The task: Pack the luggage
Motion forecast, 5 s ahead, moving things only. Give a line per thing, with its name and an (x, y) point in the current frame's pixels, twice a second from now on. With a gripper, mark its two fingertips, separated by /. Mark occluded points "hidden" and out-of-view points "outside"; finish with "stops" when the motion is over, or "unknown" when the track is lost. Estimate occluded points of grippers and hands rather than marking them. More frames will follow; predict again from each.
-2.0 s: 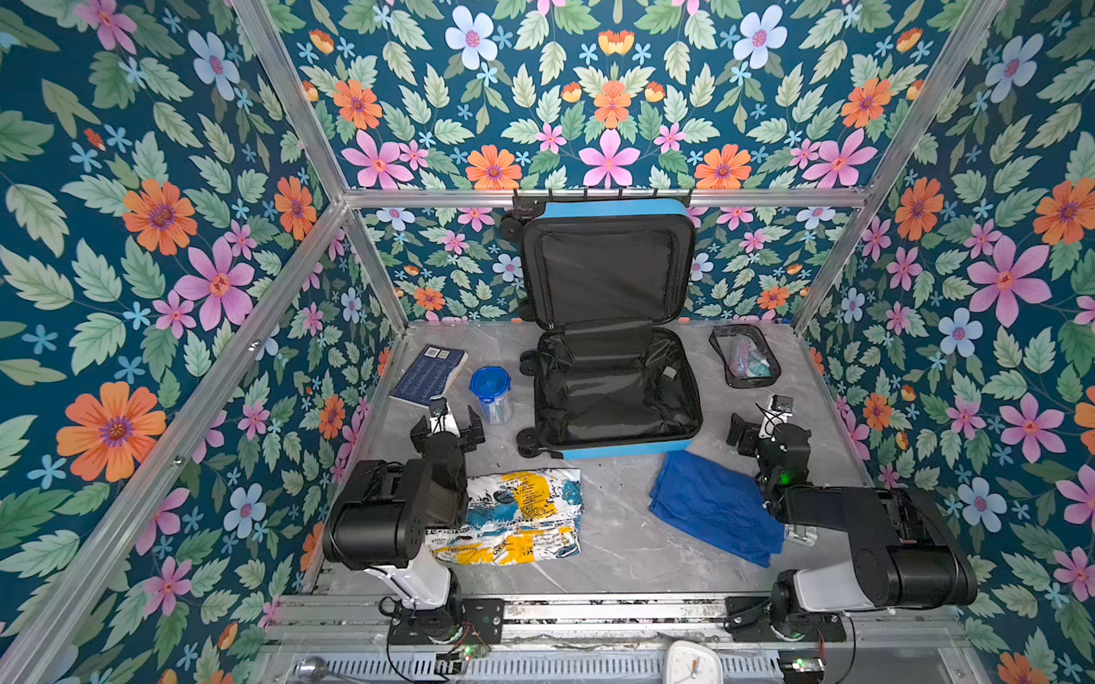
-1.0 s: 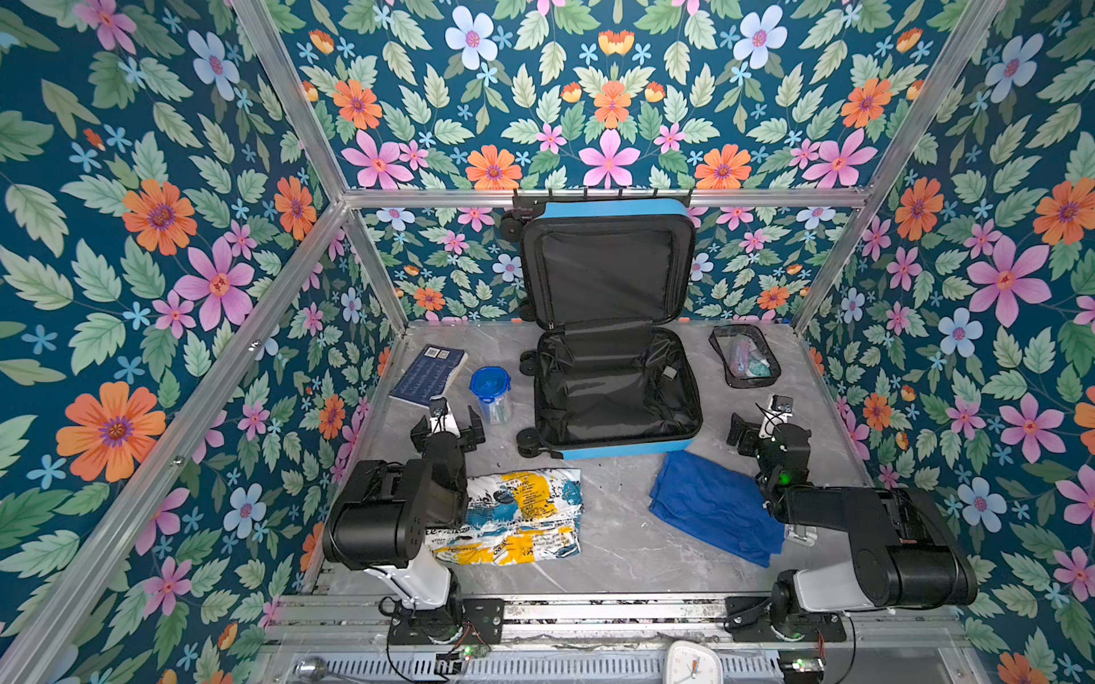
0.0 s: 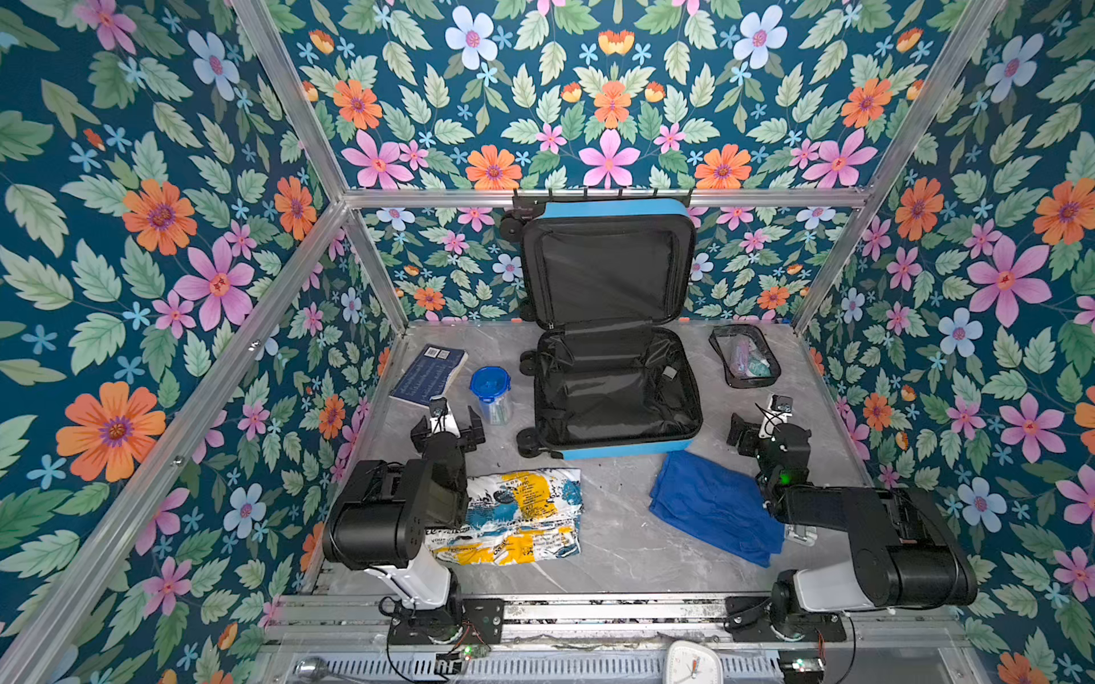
folded blue garment: (719, 506) (719, 506) (719, 506) (719, 506) (719, 506) (719, 506) (708, 507) (676, 514) (658, 518) stops
robot's left gripper: (425, 417)/(468, 408) (425, 417)/(468, 408) (413, 414)/(457, 401) (370, 383)/(415, 355) (454, 411)/(484, 394) (526, 456)/(554, 447) (563, 463)/(594, 459) (557, 470)/(589, 466) (584, 480)/(615, 484) (594, 489)/(624, 497) (606, 496)/(633, 506)
robot's right gripper: (734, 416)/(774, 423) (734, 416)/(774, 423) (740, 406)/(781, 414) (780, 395)/(819, 421) (714, 463)/(734, 477) (683, 486)/(709, 500) (659, 492)/(689, 502) (608, 512)/(637, 508) (630, 497)/(666, 498) (700, 535)/(737, 556) (681, 523)/(706, 544)

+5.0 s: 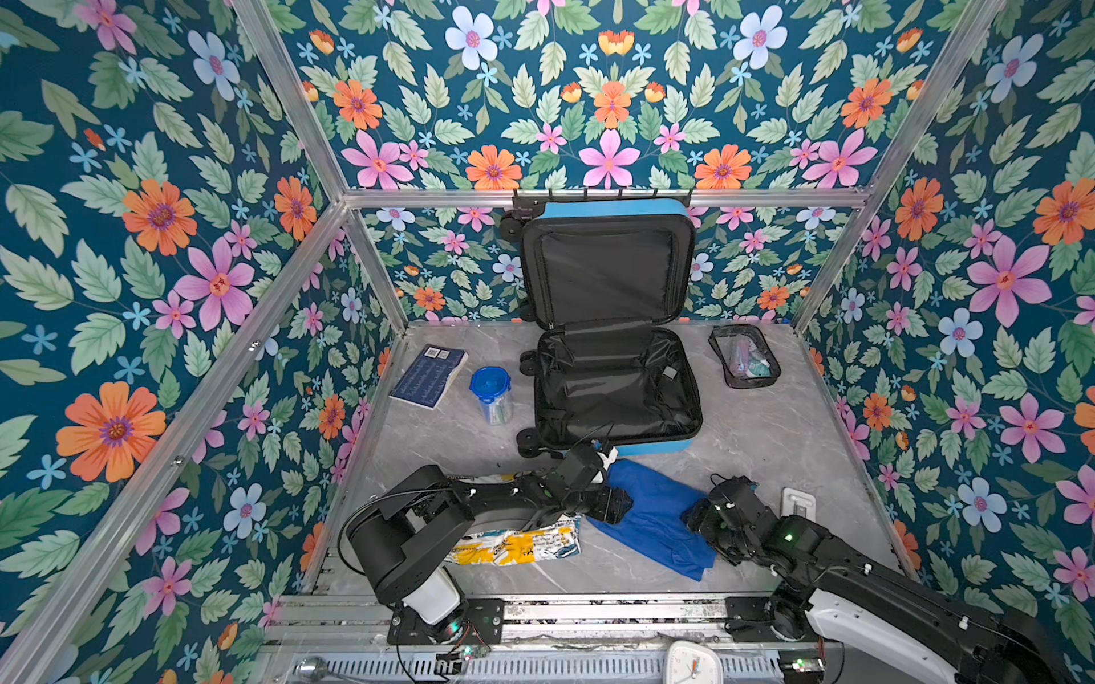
folded blue garment: (657, 518) (664, 513) (653, 475) (635, 425) (617, 376) (605, 375) (603, 380) stops
robot's left gripper: (604, 496)/(632, 506) (629, 501)/(633, 503) (651, 474)/(654, 475) (610, 375)/(614, 375) (584, 353)/(587, 354) (575, 368)/(578, 368) (558, 367)/(581, 367) (547, 364)/(570, 361) (535, 377)/(558, 375) (490, 431)/(525, 422) (477, 453)/(519, 439)
robot's right gripper: (683, 524)/(709, 546) (695, 527)/(697, 530) (691, 484)/(692, 484) (661, 377)/(662, 378) (626, 341)/(627, 341) (623, 362)/(624, 362) (622, 360)/(646, 366) (633, 356)/(657, 362) (600, 391)/(626, 393) (569, 503)/(597, 501) (561, 519)/(589, 522)

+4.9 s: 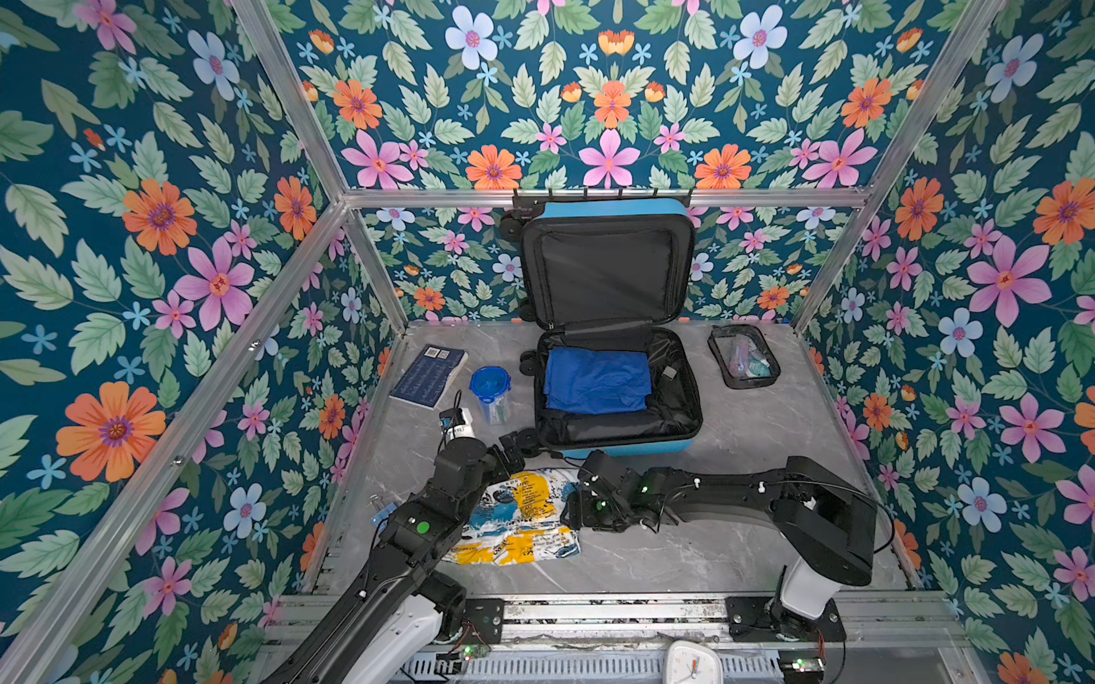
white, yellow and teal patterned garment: (506, 516) (506, 516) (542, 523) (616, 517) (645, 515) (645, 515) (645, 515) (645, 514) (646, 489) (631, 413) (611, 369)
robot's left gripper: (478, 450)/(519, 437) (477, 458)/(517, 443) (491, 469)/(527, 459) (516, 509)/(551, 501) (557, 511)/(587, 508) (568, 502)/(597, 499) (580, 501)/(600, 500) (590, 507)/(599, 507) (608, 484)/(609, 484) (602, 403)/(603, 403) (579, 343)/(580, 343)
robot's right gripper: (562, 520)/(591, 522) (564, 518)/(574, 519) (607, 522)/(608, 522) (704, 529)/(705, 529) (695, 523)/(722, 541) (699, 522)/(730, 542) (691, 523)/(716, 541) (689, 526)/(696, 532) (685, 497)/(685, 497) (669, 416)/(670, 417) (637, 347)/(637, 348)

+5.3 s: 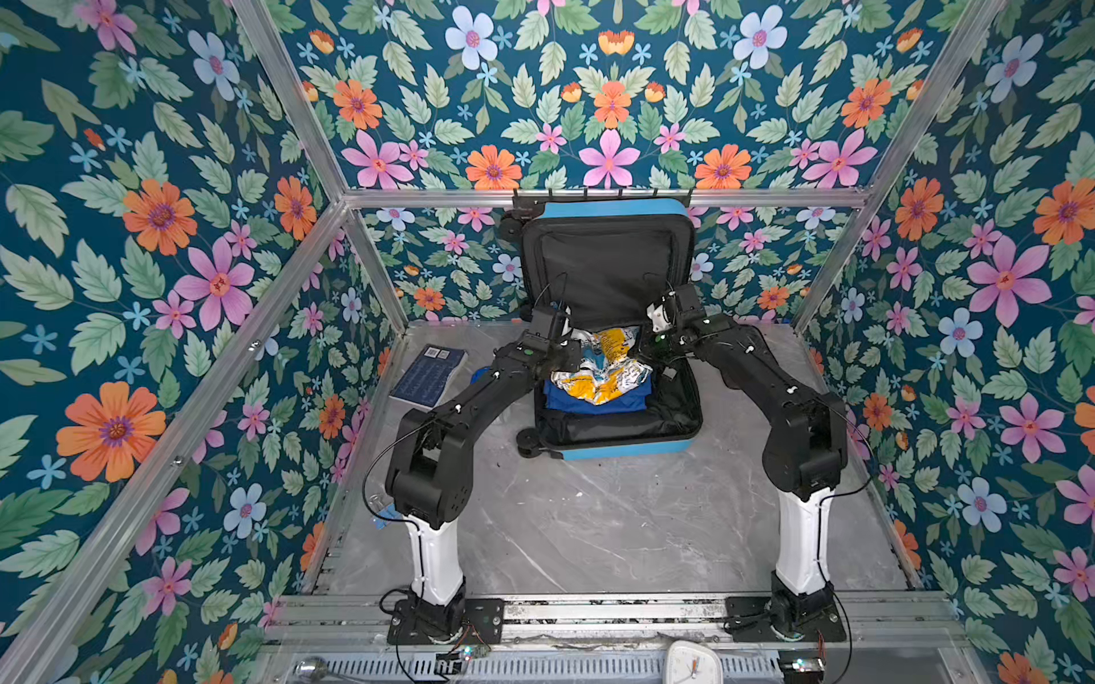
robot's left gripper: (572, 352)/(573, 352) (562, 362)/(570, 362) (541, 356)/(563, 354) (530, 345)/(553, 342) (549, 340)/(565, 338) (556, 361)/(568, 360) (560, 361)/(574, 360) (552, 349)/(573, 348) (534, 347)/(558, 345) (478, 361)/(525, 356) (451, 399)/(495, 387)
robot's right gripper: (629, 353)/(629, 353) (632, 367)/(642, 372) (648, 357)/(672, 368) (643, 346)/(661, 355) (628, 350)/(639, 356) (634, 374)/(641, 378) (640, 371)/(647, 375) (641, 355)/(655, 363) (674, 357)/(698, 371) (715, 372)/(739, 390) (680, 381)/(707, 394)

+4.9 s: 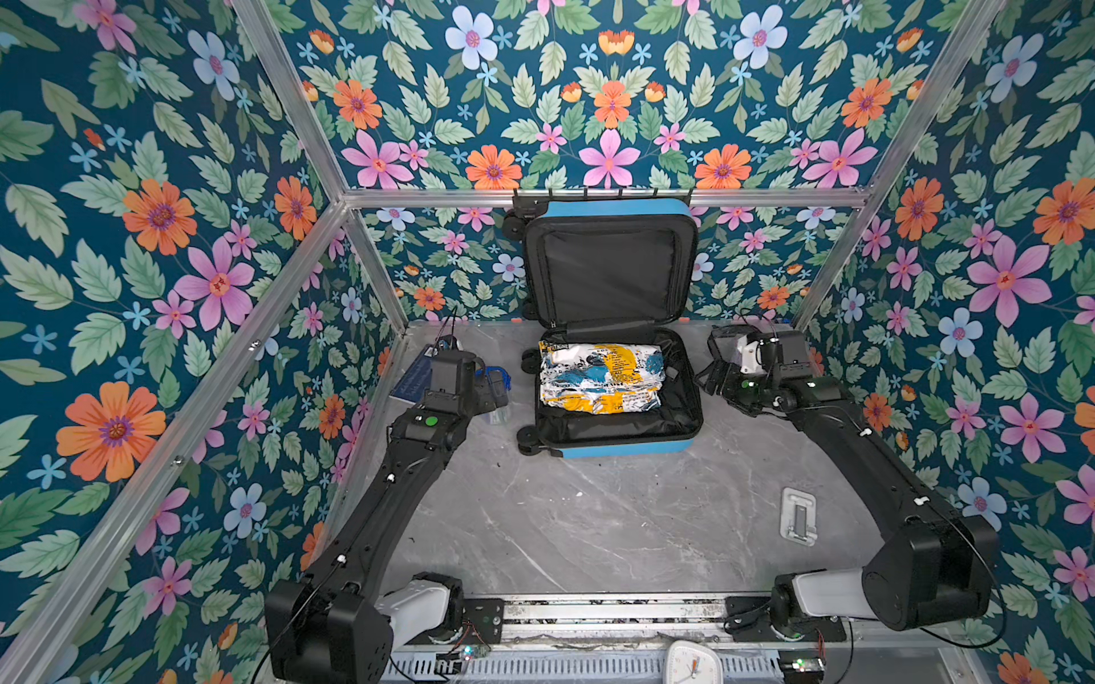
clear container with blue lid: (493, 395) (493, 395) (493, 395) (493, 395) (493, 395) (495, 395) (506, 389) (524, 378) (558, 390) (596, 407) (602, 412)
robot's left gripper: (453, 392)/(498, 380) (462, 393)/(505, 388) (468, 377)/(510, 378) (474, 376)/(515, 379) (474, 384)/(515, 387) (481, 384)/(515, 388) (480, 374)/(515, 376) (488, 359)/(522, 352) (572, 399)/(595, 383) (583, 407)/(604, 388) (578, 420)/(599, 400)
robot's right gripper: (694, 379)/(721, 394) (622, 406)/(658, 405) (621, 407)/(657, 406) (624, 409)/(661, 408) (625, 408)/(661, 408) (627, 408)/(663, 407) (627, 408)/(663, 408) (636, 402)/(673, 404) (655, 396)/(691, 403) (651, 403)/(686, 410) (626, 402)/(654, 412)

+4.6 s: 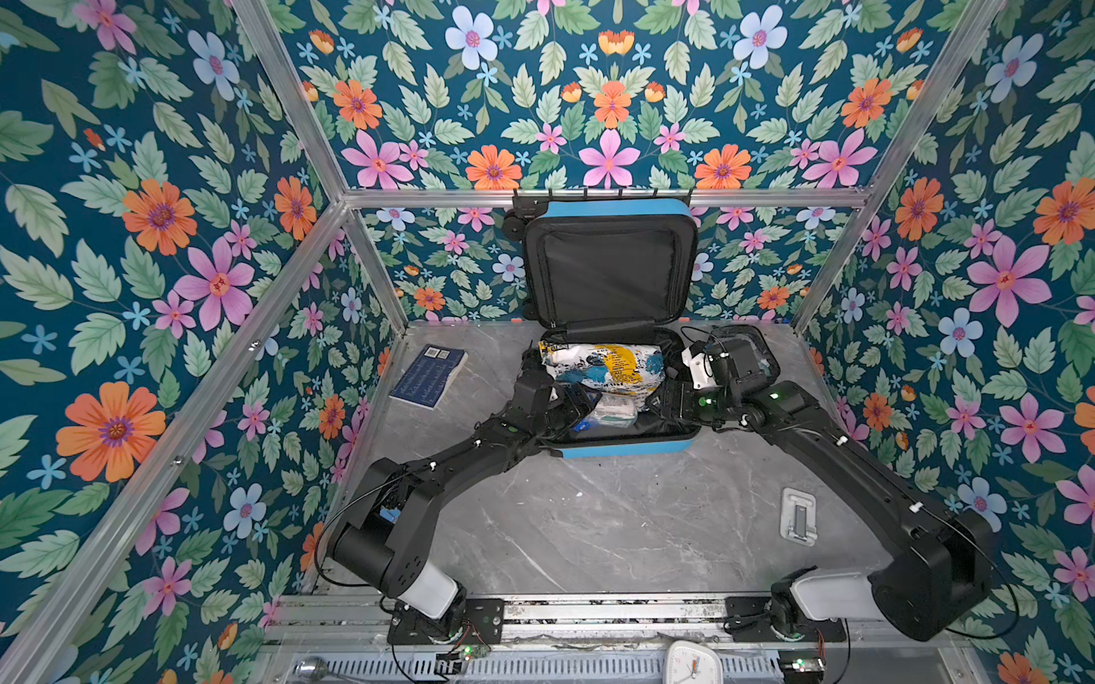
clear container with blue lid: (604, 410) (602, 413) (600, 415) (597, 415) (593, 415) (589, 414) (618, 418) (626, 422) (615, 426) (607, 427) (602, 429)
robot's left gripper: (581, 413)/(602, 394) (579, 420)/(600, 400) (580, 419)/(602, 396) (572, 414)/(599, 389) (576, 401)/(610, 382) (581, 389)/(615, 374) (601, 397)/(633, 381) (567, 365)/(601, 348) (516, 411)/(550, 392) (533, 422)/(562, 403) (521, 395)/(555, 379)
robot's right gripper: (647, 402)/(681, 409) (622, 404)/(649, 414) (609, 406)/(633, 415) (606, 403)/(631, 412) (608, 403)/(636, 414) (606, 406)/(630, 416) (647, 385)/(675, 401) (649, 389)/(674, 403) (622, 410)/(648, 422) (609, 416)/(634, 427) (624, 394)/(652, 406)

